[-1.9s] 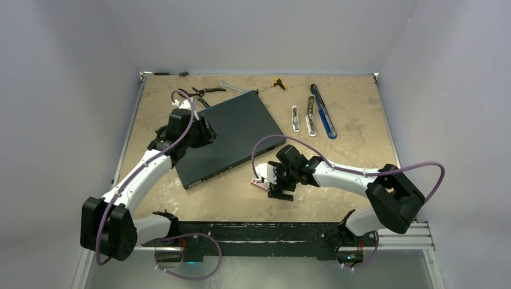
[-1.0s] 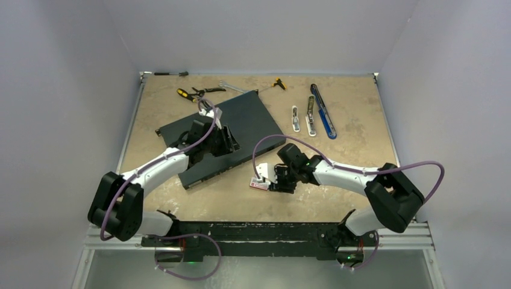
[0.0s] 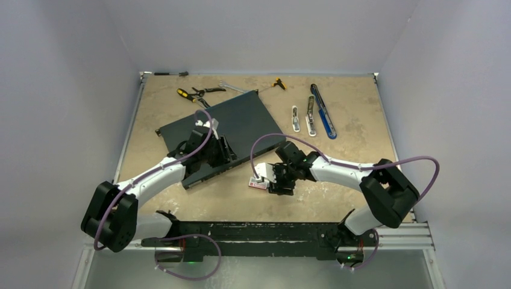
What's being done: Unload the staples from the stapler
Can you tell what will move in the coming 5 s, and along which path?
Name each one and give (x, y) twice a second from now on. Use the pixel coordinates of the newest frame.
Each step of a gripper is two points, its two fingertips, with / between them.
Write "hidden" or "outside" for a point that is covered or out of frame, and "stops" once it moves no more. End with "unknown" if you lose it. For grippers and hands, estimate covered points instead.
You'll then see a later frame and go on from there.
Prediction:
small red and white staple box: (259, 184) (259, 184) (259, 183) (254, 186) (251, 189) stops
robot's left gripper: (230, 160)/(238, 158) (230, 159)/(238, 157) (230, 159)/(238, 157) (231, 166)/(239, 163) (234, 176)/(241, 172) (238, 174)/(245, 172) (247, 171)/(252, 170) (247, 181)/(250, 181) stops
robot's right gripper: (278, 194)/(277, 180) (279, 190)/(278, 179) (279, 187)/(278, 180) (274, 188)/(273, 180) (269, 191)/(268, 184) stops

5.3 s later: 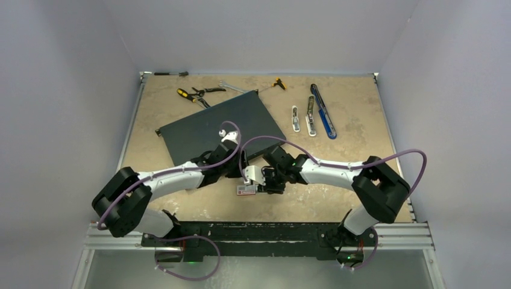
robot's left gripper: (242, 171)/(251, 171) (229, 164)/(239, 162) (229, 183)/(237, 182) (231, 191)/(237, 190) (236, 191)/(240, 191) stops
robot's right gripper: (268, 193)/(267, 185) (268, 193)/(267, 185) (268, 193)/(267, 185) (268, 193)/(267, 185) (268, 193)/(267, 185) (268, 193)/(267, 185) (267, 193)/(267, 186) (267, 193)/(267, 186) (264, 193)/(263, 186) (261, 194)/(261, 186) (257, 193)/(257, 186)

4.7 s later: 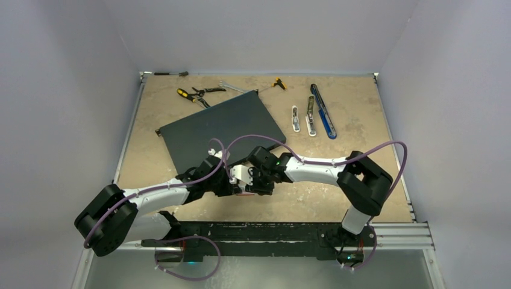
robot's left gripper: (238, 192)/(241, 191) (239, 191)/(242, 191) (238, 191)/(242, 190) (236, 182)/(241, 181) (228, 183)/(229, 183) (227, 189)/(228, 188) (233, 189)/(233, 189) (241, 192)/(241, 192) (241, 191)/(242, 191) (235, 191)/(236, 191) (241, 192)/(242, 192)
robot's right gripper: (259, 193)/(259, 186) (257, 193)/(256, 185) (258, 195)/(258, 181) (259, 175)/(265, 168) (271, 182)/(271, 182) (268, 189)/(268, 189) (262, 190)/(262, 190) (260, 190)/(260, 190) (262, 192)/(262, 192) (266, 190)/(266, 190) (260, 192)/(260, 192)

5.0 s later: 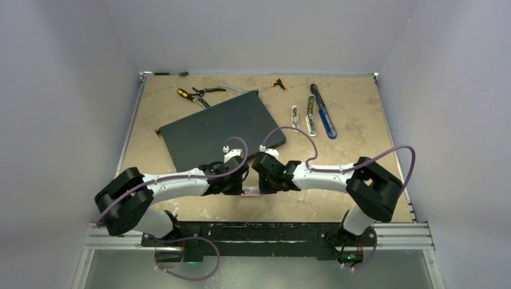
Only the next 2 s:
robot's left gripper: (241, 192)/(242, 192) (243, 189)/(244, 189) (209, 153)/(228, 149) (182, 148)/(205, 141) (181, 153)/(205, 146)
robot's right gripper: (260, 192)/(260, 192) (274, 185)/(274, 185) (283, 152)/(298, 154) (315, 131)/(334, 136) (324, 131)/(344, 136)

